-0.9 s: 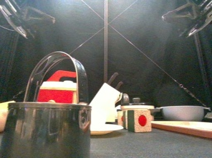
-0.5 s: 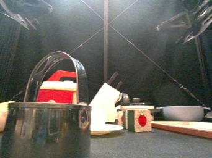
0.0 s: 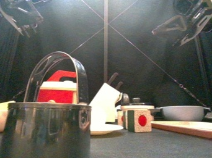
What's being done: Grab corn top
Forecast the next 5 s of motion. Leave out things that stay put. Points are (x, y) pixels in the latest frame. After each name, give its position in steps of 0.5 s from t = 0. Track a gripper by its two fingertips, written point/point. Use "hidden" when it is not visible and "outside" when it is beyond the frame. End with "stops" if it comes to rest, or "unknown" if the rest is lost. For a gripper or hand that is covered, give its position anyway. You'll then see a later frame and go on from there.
left gripper: (26, 36)/(42, 21) (31, 33)/(39, 29) (26, 47)/(31, 47) (10, 66)/(15, 66) outside outside outside outside outside outside outside
right gripper: (153, 32)/(177, 46) (152, 34)/(177, 47) (152, 38)/(177, 50) (150, 44)/(176, 54) (150, 44)/(176, 54) (151, 47)/(177, 55) (150, 49)/(176, 57) (151, 52)/(176, 59) (151, 54)/(176, 60) stops

